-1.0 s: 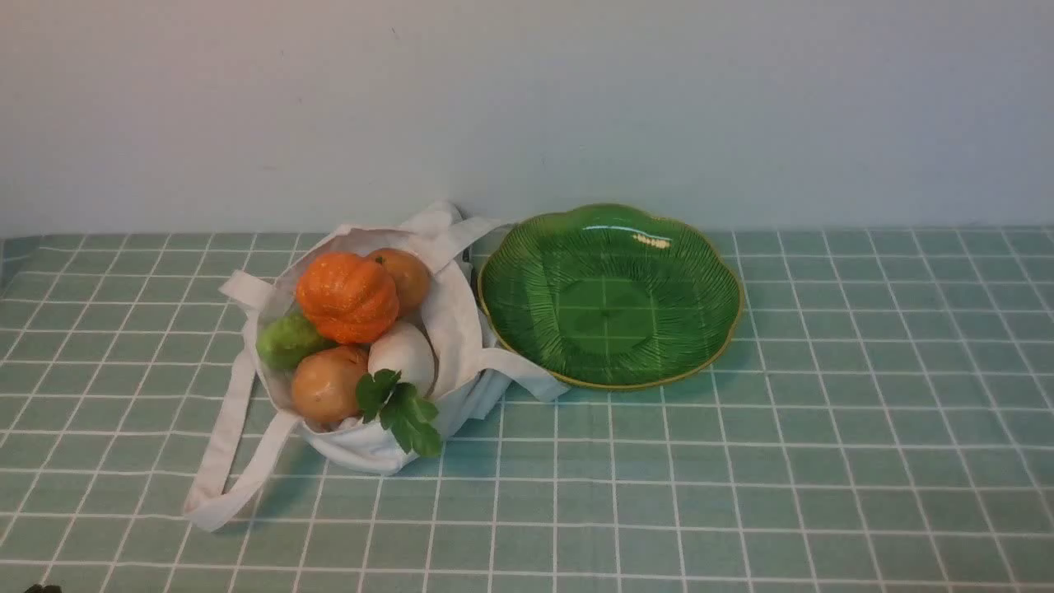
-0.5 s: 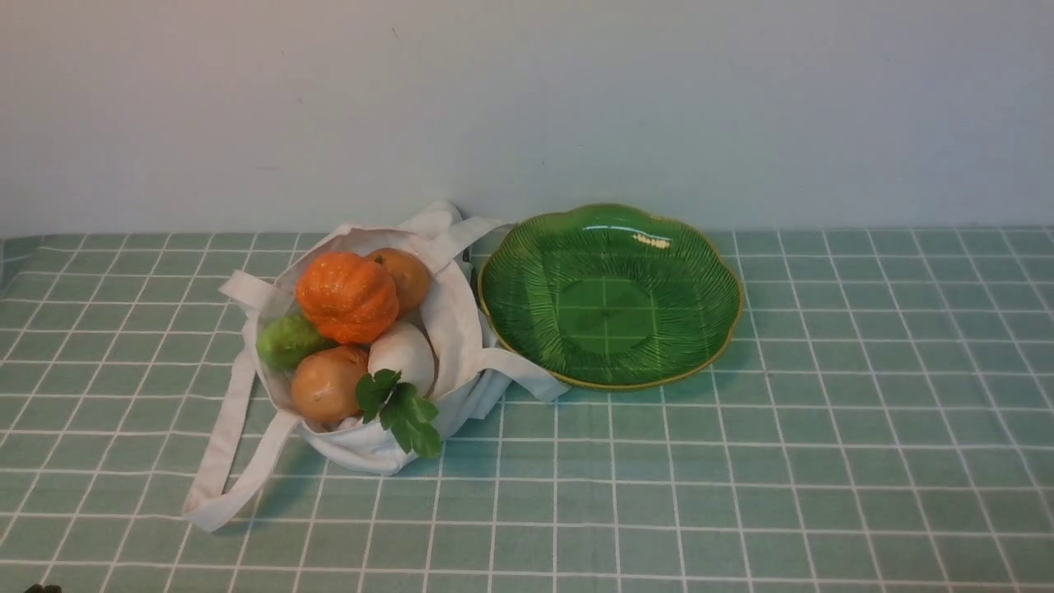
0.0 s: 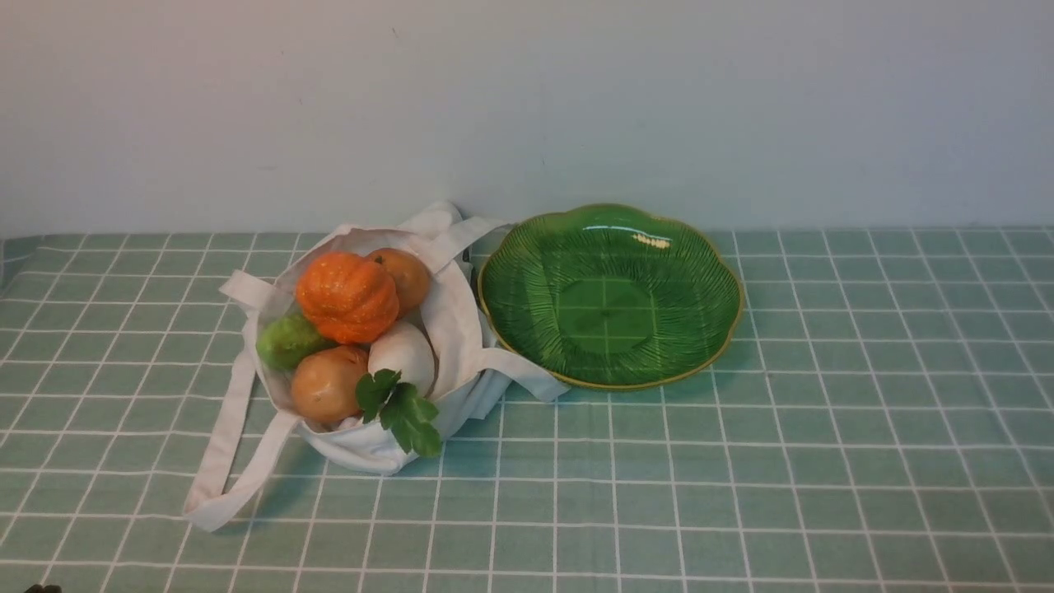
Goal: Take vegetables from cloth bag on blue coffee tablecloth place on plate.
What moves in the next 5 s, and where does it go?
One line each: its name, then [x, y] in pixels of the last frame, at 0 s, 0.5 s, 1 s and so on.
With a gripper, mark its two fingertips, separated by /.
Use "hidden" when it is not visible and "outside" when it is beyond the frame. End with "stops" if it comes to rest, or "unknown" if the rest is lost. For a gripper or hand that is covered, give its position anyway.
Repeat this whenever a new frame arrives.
orange pumpkin: [346, 296] [346, 296] [346, 296] [346, 296] [346, 296] [346, 296] [346, 296] [340, 283] [334, 267] [552, 203] [645, 230]
robot's left gripper: outside outside [155, 591]/[155, 591] outside outside [187, 343]/[231, 335] [290, 246]/[373, 251] [314, 274]/[389, 280] [307, 248]/[377, 248] [519, 175]/[592, 169] [635, 207]/[700, 212]

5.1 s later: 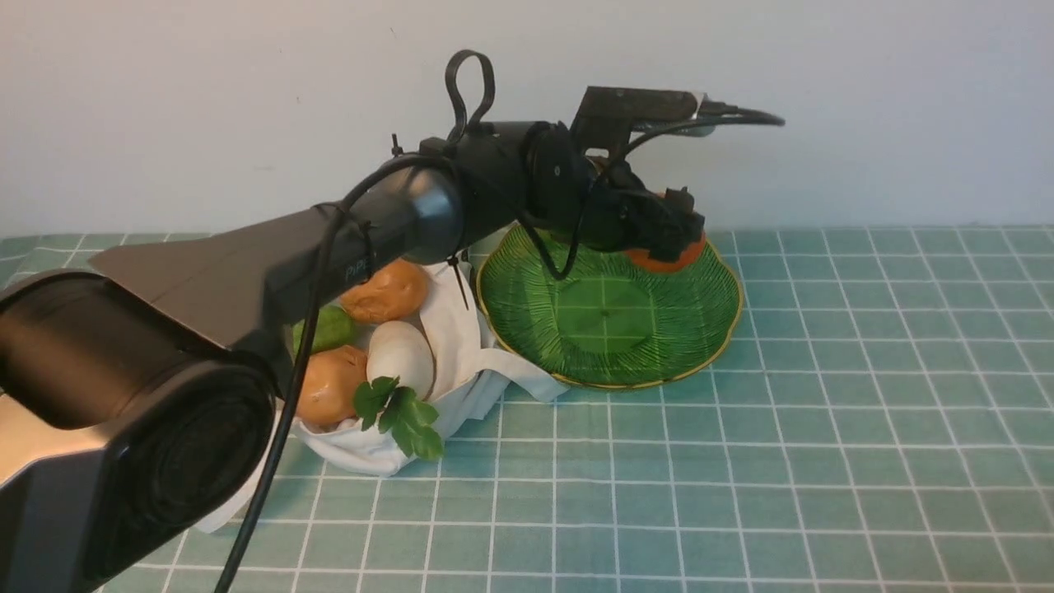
orange pumpkin: [664, 236] [667, 265] [683, 306] [680, 277] stops
robot's left gripper: [633, 213]/[698, 220] [630, 225]/[695, 240] [615, 251]/[690, 261] [521, 156]/[551, 160] [312, 100]/[312, 100] [219, 463]/[219, 463] [223, 477]/[223, 477] [219, 482]/[219, 482] [66, 571]/[66, 571] outside outside

